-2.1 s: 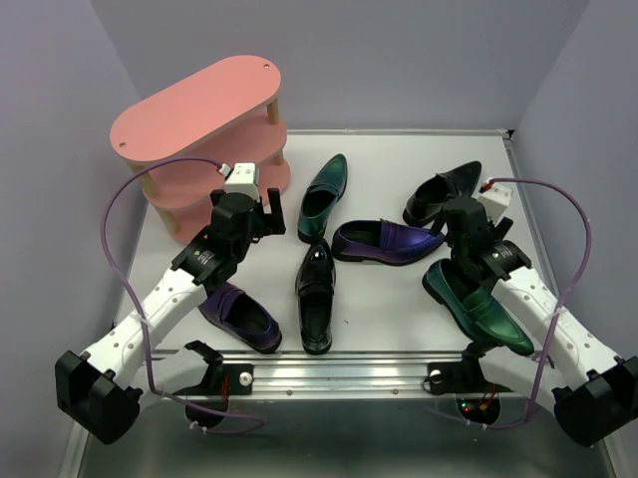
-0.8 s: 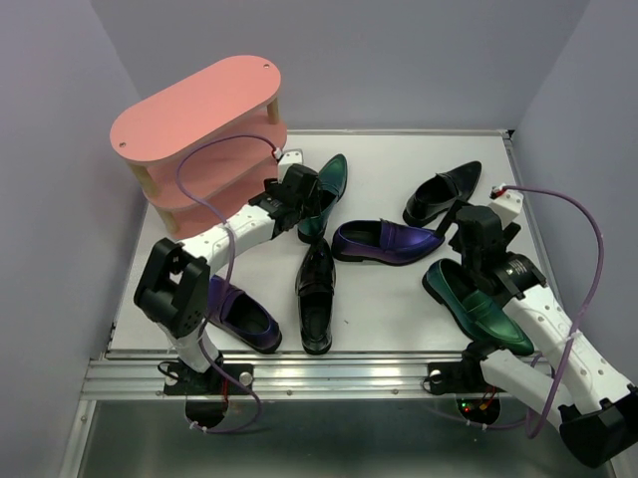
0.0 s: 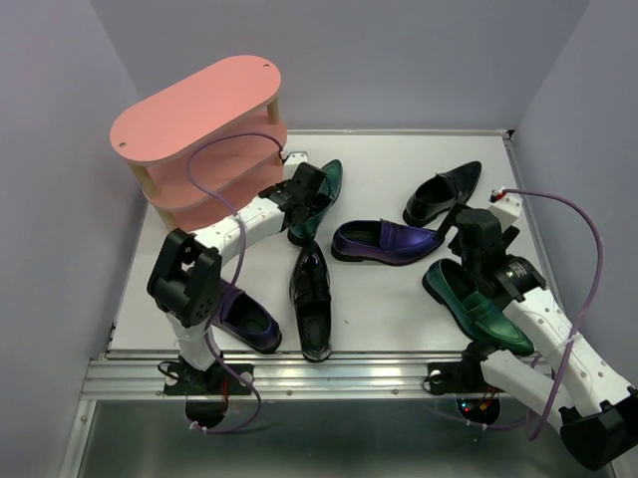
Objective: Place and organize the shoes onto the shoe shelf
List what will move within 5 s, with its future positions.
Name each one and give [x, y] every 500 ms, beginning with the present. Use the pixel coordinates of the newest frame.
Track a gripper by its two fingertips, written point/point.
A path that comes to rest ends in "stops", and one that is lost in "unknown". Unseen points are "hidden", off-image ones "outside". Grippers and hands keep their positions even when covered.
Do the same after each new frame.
green loafer: [315, 202] [295, 190] [283, 198] [301, 196] [288, 218] [274, 212] [255, 208] [232, 208] [215, 208] [207, 205] [207, 205]
robot's left gripper: [298, 210]/[298, 210] [276, 213]/[276, 213] [270, 223]/[270, 223] [287, 219]/[287, 219] [275, 236]/[275, 236] [264, 242]/[264, 242] [248, 230]/[248, 230] [227, 230]/[227, 230] [213, 230]/[213, 230] [207, 224]/[207, 224] [202, 234]/[213, 214]
robot's right gripper: [445, 225]/[480, 241] [440, 227]/[475, 242] [438, 227]/[473, 242] [439, 229]/[474, 244] [438, 230]/[472, 244] [437, 230]/[471, 244] [435, 231]/[470, 245] stops

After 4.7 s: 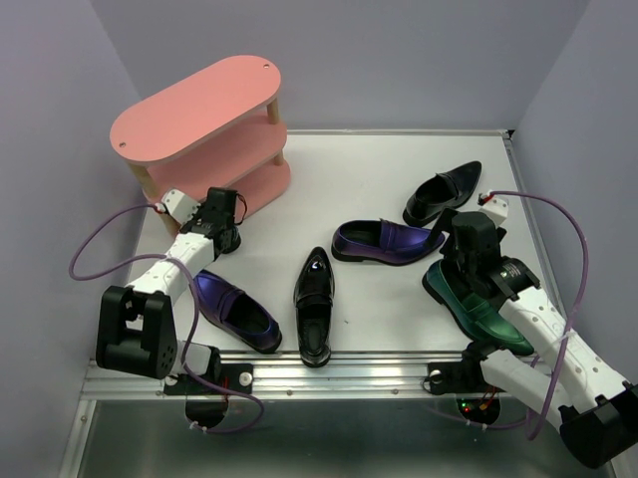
green loafer: [476, 307] [476, 307] [476, 307] [476, 307] [476, 307] [473, 309] [443, 303] [415, 305] stops
robot's left gripper: [206, 227]/[206, 227] [204, 235]/[217, 214] [207, 229]/[224, 207] [262, 251]/[285, 242] [314, 240]/[339, 240] [310, 238]/[335, 239] [294, 235]/[319, 234] [289, 230]/[317, 228] [314, 239]/[342, 244] [362, 287]/[383, 305] [369, 295]/[382, 308]
robot's right gripper: [432, 232]/[467, 245] [431, 232]/[466, 245] [430, 232]/[464, 245] [429, 232]/[464, 245] [433, 238]/[466, 253] [432, 262]/[439, 265] [399, 270]/[400, 270] [349, 310]/[373, 296] [398, 239]/[436, 243] [434, 214]/[471, 226] [437, 212]/[475, 225]

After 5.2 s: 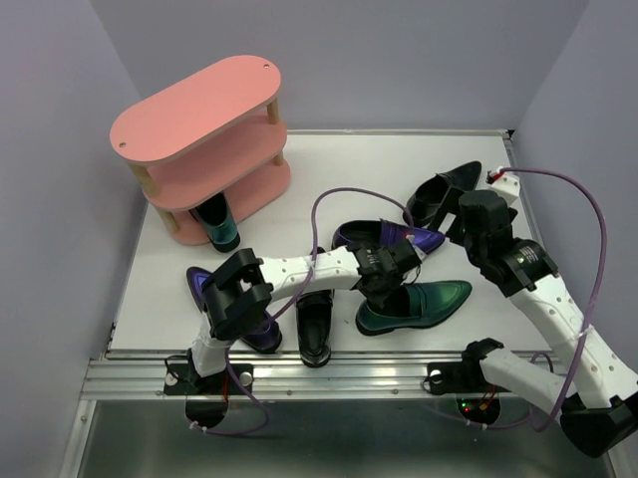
green loafer: [413, 307] [413, 289] [387, 219] [297, 179] [297, 181] [303, 185] [322, 205] [307, 209] [280, 204] [260, 196] [253, 189]
glossy black loafer: [314, 307] [314, 307] [314, 307] [314, 307] [314, 307] [314, 307] [314, 307] [319, 305] [330, 300] stops
robot's left gripper: [376, 299]/[376, 300] [375, 290]/[375, 290] [351, 240]/[351, 240] [286, 215]/[286, 215] [286, 220]/[286, 220] [296, 222]/[296, 222] [304, 237]/[304, 237] [293, 239]/[293, 239] [275, 236]/[275, 236] [261, 225]/[261, 225] [254, 217]/[254, 217]
robot's right gripper: [438, 214]/[475, 227] [460, 208]/[497, 226] [482, 198]/[518, 221] [469, 199]/[505, 219] [466, 200]/[502, 220] [464, 201]/[500, 221] [465, 201]/[501, 221] [464, 203]/[499, 223] [461, 204]/[497, 223] stops

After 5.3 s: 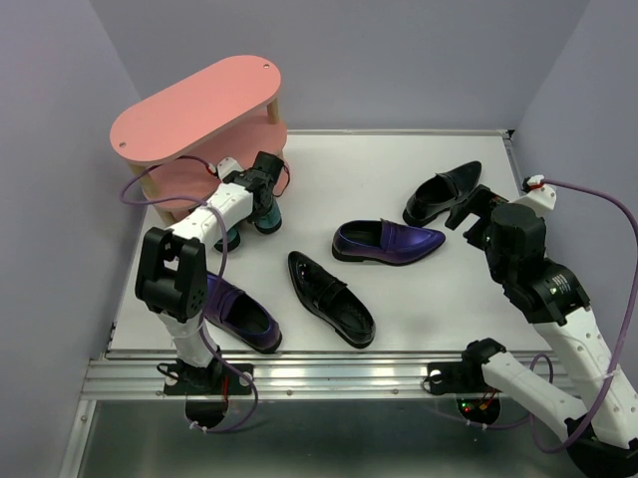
purple loafer: [387, 242] [387, 242] [387, 242] [387, 242] [387, 242] [387, 242] [387, 242] [386, 240] [356, 216] [341, 201] [346, 204]
robot's left gripper: [252, 214]/[252, 214] [250, 208]/[250, 208] [253, 202]/[253, 201] [251, 196]/[259, 188] [277, 207]/[289, 200] [316, 211]/[340, 211] [334, 214]/[358, 226] [350, 228]/[350, 228] [318, 222]/[318, 222] [317, 217]/[317, 217] [317, 219]/[339, 215]

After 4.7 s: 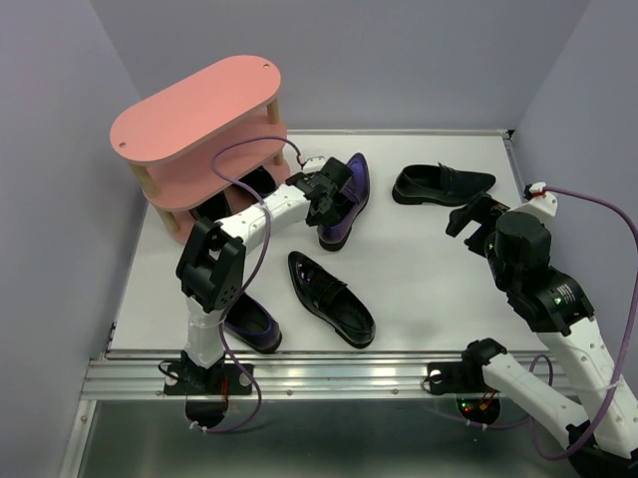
purple loafer: [345, 201] [347, 205] [347, 206] [347, 204] [338, 172] [315, 168] [288, 177] [265, 170] [256, 164] [241, 143] [233, 131]
robot's left gripper: [321, 222]/[322, 221] [316, 209]/[338, 207] [320, 217]/[336, 219] [326, 221]/[326, 221] [315, 195]/[315, 195] [294, 191]/[294, 191] [269, 205]/[269, 205] [245, 195]/[245, 195] [244, 186]/[244, 186] [238, 174]/[238, 174] [234, 162]/[234, 162]

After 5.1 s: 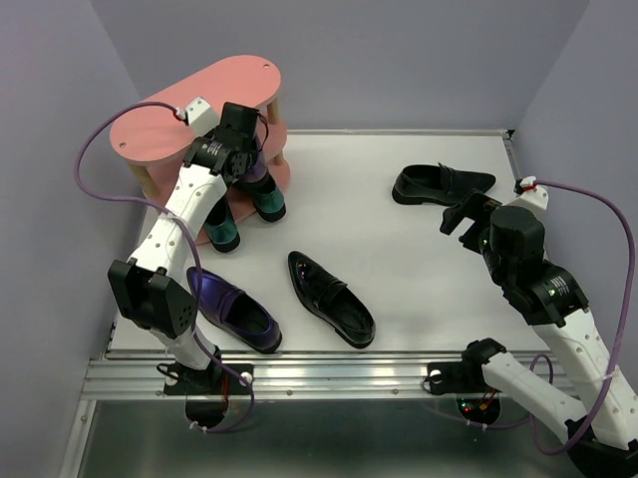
robot's left gripper: [231, 160]/[231, 160] [230, 155]/[230, 155] [231, 151]/[231, 151] [229, 149]/[238, 140] [231, 156]/[243, 143] [234, 159]/[251, 143] [235, 160]/[260, 140] [260, 196]/[292, 181] [271, 293]/[297, 281] [267, 316]/[283, 303] [269, 306]/[287, 293]

